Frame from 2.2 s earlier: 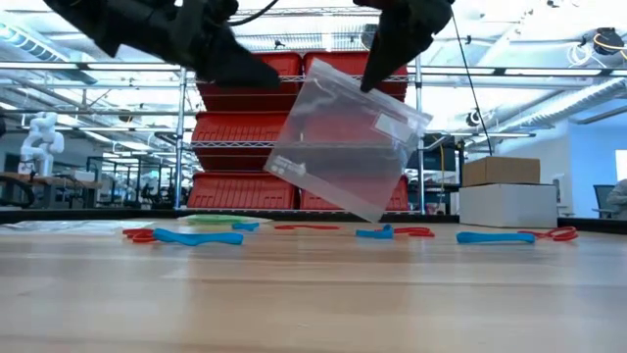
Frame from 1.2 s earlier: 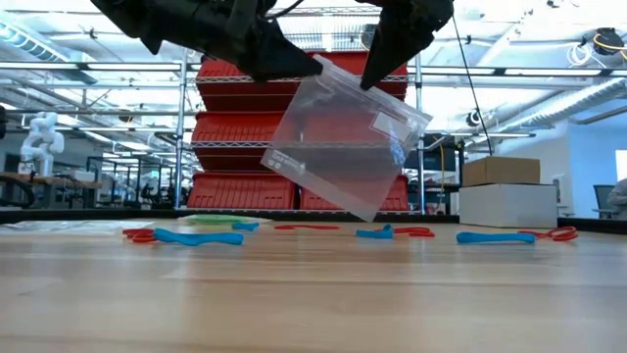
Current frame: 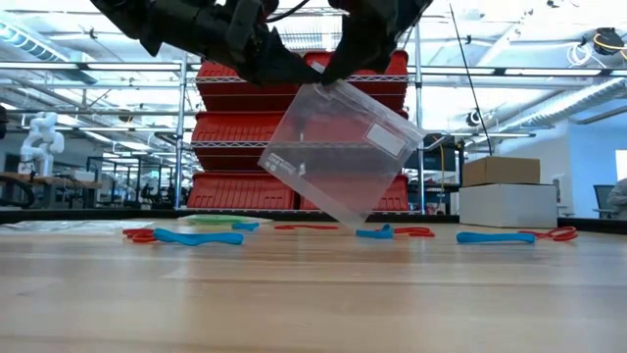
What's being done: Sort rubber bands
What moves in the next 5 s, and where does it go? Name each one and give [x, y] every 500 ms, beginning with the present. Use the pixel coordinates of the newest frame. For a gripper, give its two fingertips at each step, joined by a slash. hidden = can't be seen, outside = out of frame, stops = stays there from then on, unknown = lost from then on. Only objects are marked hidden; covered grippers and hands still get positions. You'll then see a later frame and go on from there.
clear plastic zip bag: [339, 145] [338, 146] [338, 147] [340, 147] [333, 149] [332, 151] [327, 151] [321, 152] [322, 152] [324, 153] [318, 155]
robot's right gripper: [321, 82]/[323, 86] [339, 96]/[339, 96] [383, 123]/[383, 123] [418, 133]/[418, 133] [428, 135]/[427, 137] [375, 94]/[374, 95] [354, 104]/[354, 104] [353, 107]/[353, 107] [353, 107]/[353, 107] [354, 99]/[354, 99] [345, 112]/[345, 112]

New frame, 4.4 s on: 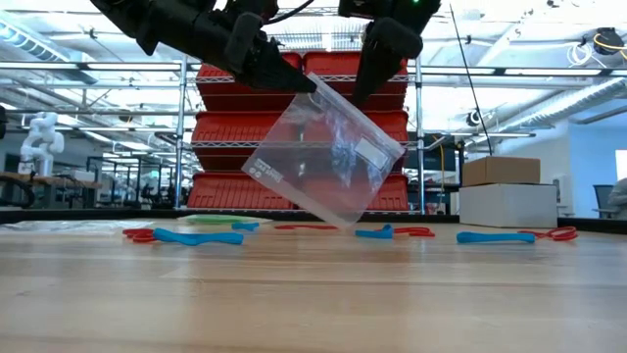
clear plastic zip bag: [325, 153] [319, 155] [313, 157] [312, 158] [302, 154] [281, 145] [283, 141] [293, 139] [272, 132] [264, 125] [257, 130]
robot's left gripper: [314, 89]/[314, 89] [314, 88]/[314, 88] [315, 85]/[315, 85] [305, 99]/[305, 99] [307, 93]/[307, 93] [309, 86]/[309, 86] [310, 73]/[310, 73] [302, 65]/[302, 65] [299, 70]/[299, 70] [300, 64]/[300, 64] [296, 70]/[296, 70]
robot's right gripper: [355, 100]/[355, 100] [349, 110]/[349, 110] [338, 114]/[338, 114] [323, 131]/[323, 131] [312, 125]/[317, 129] [306, 114]/[306, 114] [309, 111]/[309, 111] [291, 120]/[293, 122] [286, 100]/[290, 111] [263, 104]/[263, 104] [267, 118]/[277, 130]

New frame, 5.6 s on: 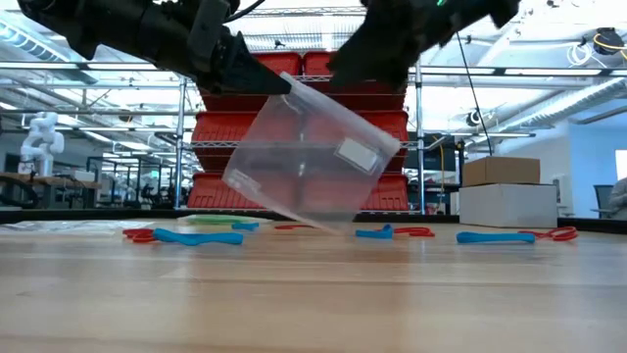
clear plastic zip bag: [311, 155] [303, 159] [301, 162] [301, 162] [301, 162] [301, 162] [300, 163] [307, 158] [309, 157] [310, 154] [312, 153]
red rubber band: [552, 233] [552, 233] [552, 233] [546, 231] [521, 219] [495, 207] [377, 101] [336, 69] [337, 74] [343, 113] [348, 124]
robot's right gripper: [327, 68]/[329, 84] [483, 159]/[471, 161] [529, 215]/[514, 210] [542, 243]/[525, 235] [522, 241]/[520, 241] [455, 179]/[455, 179] [349, 61]/[349, 61] [327, 42]/[327, 42] [325, 40]/[325, 40] [331, 85]/[331, 85] [326, 117]/[326, 117]

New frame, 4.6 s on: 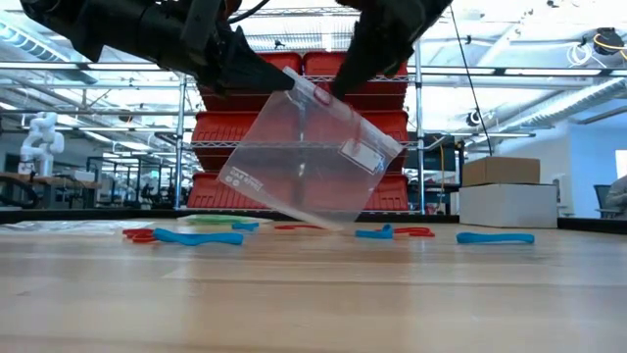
clear plastic zip bag: [311, 153] [312, 153] [313, 152] [315, 152] [314, 147] [314, 141] [313, 140] [313, 139] [316, 141] [312, 152] [307, 150]
red rubber band: [344, 123] [348, 125] [353, 127] [358, 129] [362, 133] [367, 136] [368, 130] [367, 123] [373, 116] [377, 135] [362, 143]
robot's left gripper: [293, 84]/[293, 84] [294, 81]/[294, 81] [293, 83]/[293, 83] [294, 80]/[294, 80] [294, 80]/[294, 80] [292, 68]/[292, 68] [293, 66]/[293, 66] [293, 65]/[293, 65] [289, 79]/[289, 79] stops
robot's right gripper: [331, 94]/[331, 94] [324, 117]/[324, 117] [328, 76]/[330, 86] [335, 90]/[336, 94] [404, 128]/[404, 129] [400, 132]/[402, 143] [391, 147]/[401, 159] [375, 152]/[378, 155] [382, 107]/[382, 107] [406, 135]/[408, 144] [414, 152]/[419, 159]

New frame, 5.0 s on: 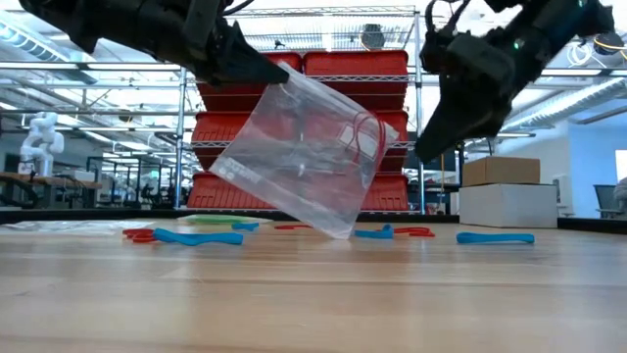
clear plastic zip bag: [307, 150] [303, 146] [301, 147] [298, 152] [296, 154] [299, 152] [300, 150] [300, 150] [299, 150] [288, 127] [281, 111]
red rubber band: [362, 143] [360, 142] [356, 140] [352, 120] [350, 110] [348, 118] [347, 123] [338, 140] [320, 165] [301, 147] [292, 138]
robot's left gripper: [287, 76]/[287, 76] [286, 74]/[286, 74] [286, 74]/[286, 74] [283, 82]/[283, 82] [283, 83]/[283, 83] [284, 79]/[284, 79] [285, 77]/[285, 77] [285, 75]/[285, 75] [285, 76]/[285, 76] [265, 58]/[265, 58] [248, 38]/[248, 38]
robot's right gripper: [414, 152]/[419, 159] [375, 144]/[385, 155] [371, 143]/[372, 144] [345, 71]/[345, 71] [329, 63]/[329, 63] [323, 74]/[323, 74] [323, 90]/[323, 90] [326, 102]/[327, 104] [334, 66]/[337, 77] [392, 122]/[393, 129] [360, 73]/[359, 89]

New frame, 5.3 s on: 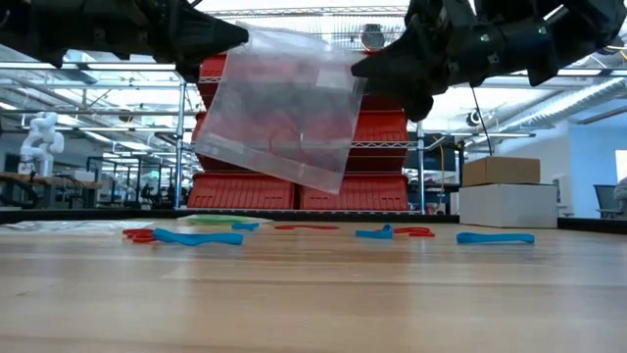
clear plastic zip bag: [280, 109] [286, 104] [270, 126] [263, 134] [283, 137] [289, 139] stops
red rubber band: [296, 140] [293, 144] [280, 169] [273, 185] [300, 187] [307, 187] stops
red rubber band: [409, 231] [409, 231] [409, 231] [409, 231] [409, 231] [409, 231] [409, 231] [412, 220] [409, 193] [370, 114] [338, 61]
robot's left gripper: [248, 36]/[248, 36] [249, 40]/[249, 40] [258, 53]/[258, 53] [263, 63]/[263, 63] [265, 69]/[265, 69] stops
robot's right gripper: [351, 70]/[350, 85] [335, 47]/[335, 48] [323, 82]/[323, 83] [310, 87]/[311, 93] [353, 77]/[352, 88] [404, 156]/[405, 159] [410, 216]/[412, 215] [409, 232]/[409, 232] [401, 179]/[401, 179] [367, 101]/[367, 101] [334, 38]/[334, 38]

